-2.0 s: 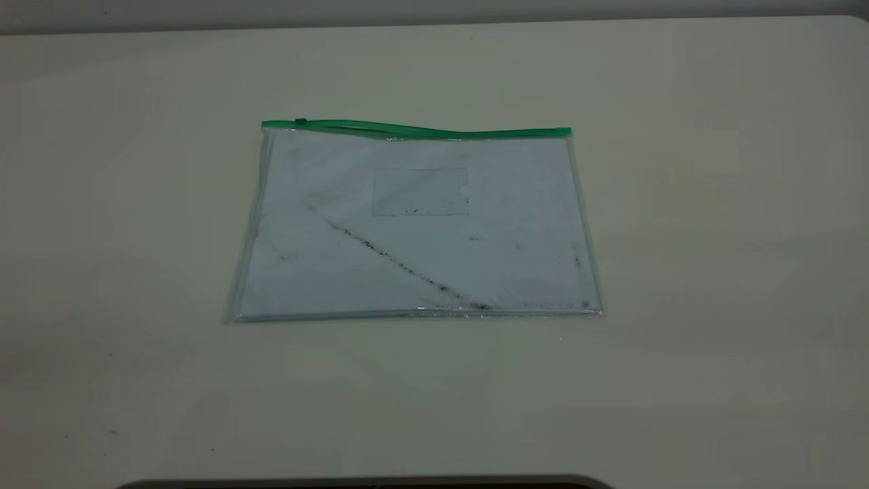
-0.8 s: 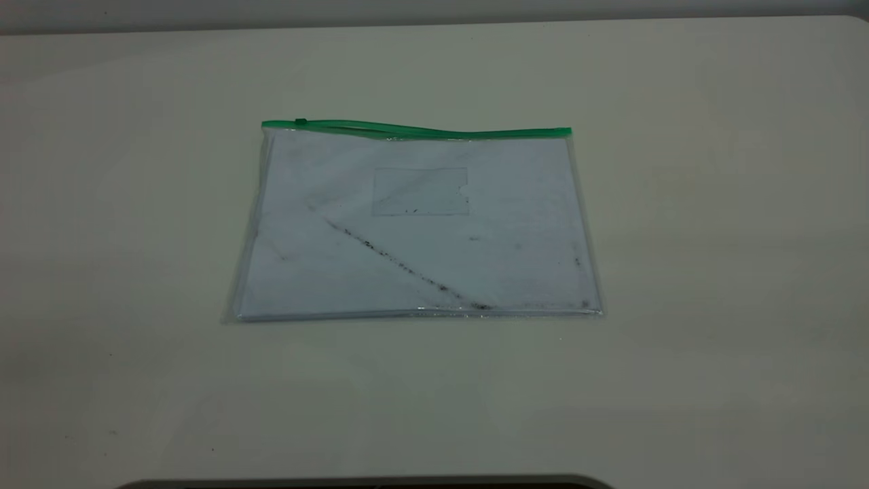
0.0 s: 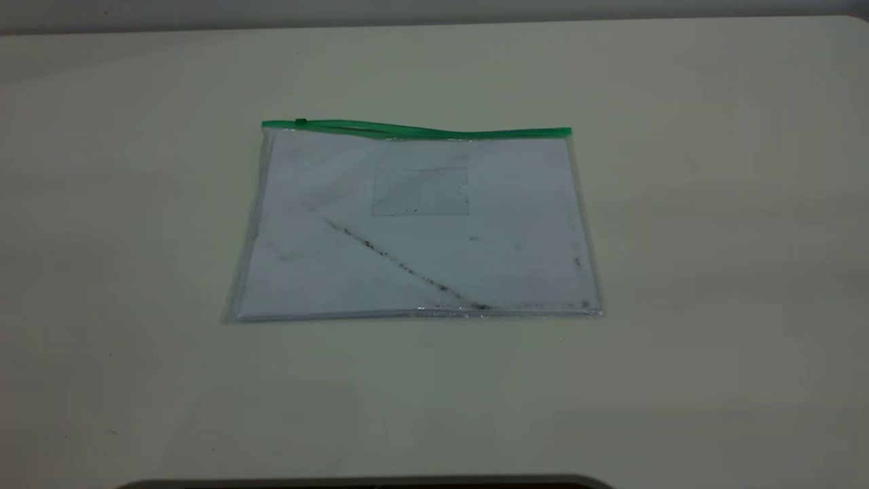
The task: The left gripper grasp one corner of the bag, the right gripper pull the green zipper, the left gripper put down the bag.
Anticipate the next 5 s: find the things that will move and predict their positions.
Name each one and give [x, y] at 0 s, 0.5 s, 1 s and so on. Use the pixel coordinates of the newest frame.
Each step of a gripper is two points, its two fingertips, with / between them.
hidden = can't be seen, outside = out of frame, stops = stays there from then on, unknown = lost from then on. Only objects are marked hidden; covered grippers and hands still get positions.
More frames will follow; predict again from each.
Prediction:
clear plastic bag with green zipper: [418, 221] [418, 221] [418, 221] [418, 221] [418, 221] [418, 221] [418, 221] [423, 216] [430, 209] [406, 192] [462, 213]
robot's left gripper: outside outside outside [80, 70]/[137, 62] [195, 115]/[239, 102] [232, 143]/[274, 138] [256, 158]/[294, 154] [302, 153]/[333, 146] [351, 128]/[352, 129] [357, 48]/[356, 50] [449, 56]/[447, 59]
robot's right gripper: outside outside outside outside [834, 58]/outside [825, 53]/outside [821, 53]/outside [821, 52]/outside [805, 27]/[862, 25] outside outside

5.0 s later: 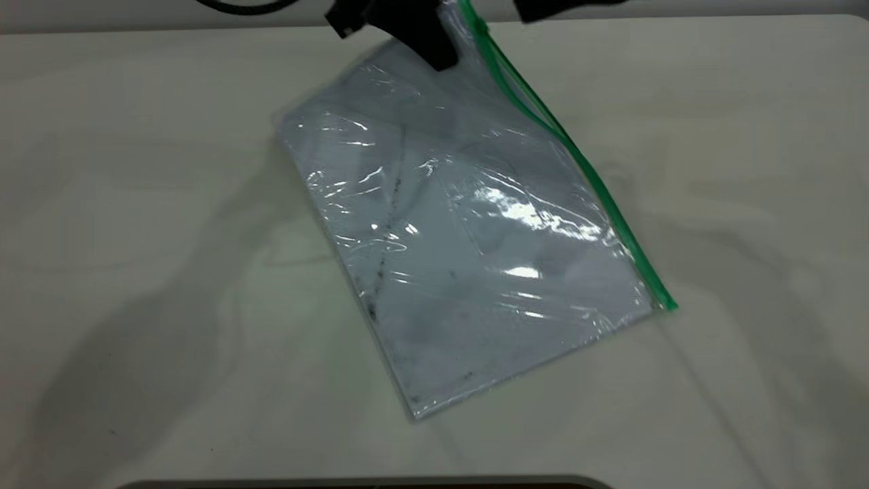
clear plastic bag with green zipper: [467, 215] [480, 224] [487, 227] [496, 227] [504, 225] [496, 186] [478, 160] [461, 150] [444, 140] [429, 114] [422, 104]
robot's left gripper: [454, 58]/[452, 62] [477, 67]/[474, 70] [484, 70]/[481, 74] [503, 64]/[501, 67] [510, 59]/[507, 63] [505, 26]/[503, 30] outside/[494, 3] outside/[487, 1] outside outside outside
robot's right gripper: outside [503, 40]/[539, 28] [489, 27]/[523, 19] [495, 29]/[517, 24] [511, 28]/[514, 27] [520, 19]/[522, 18] [524, 13]/[527, 12] [521, 37]/[525, 37] [534, 50]/[539, 49] [547, 74]/[552, 73] [553, 122]/[557, 120]

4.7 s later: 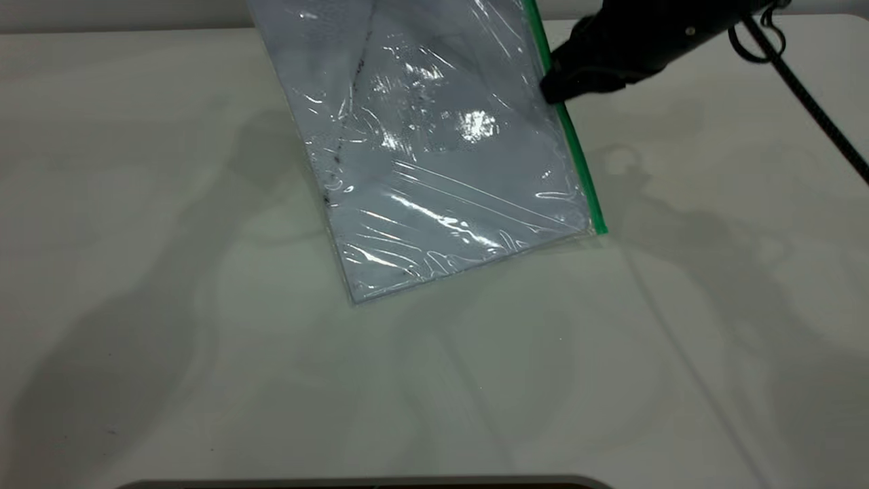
clear plastic bag with green zipper: [422, 103] [421, 104] [423, 106] [420, 110] [414, 89] [439, 150] [467, 223] stops
robot's right gripper: [549, 86]/[553, 84] [558, 138]/[563, 136] [574, 182]/[579, 181] [591, 250]/[595, 249] [590, 266]/[611, 257] [584, 251]/[622, 237] [585, 130]/[627, 113] outside outside outside outside

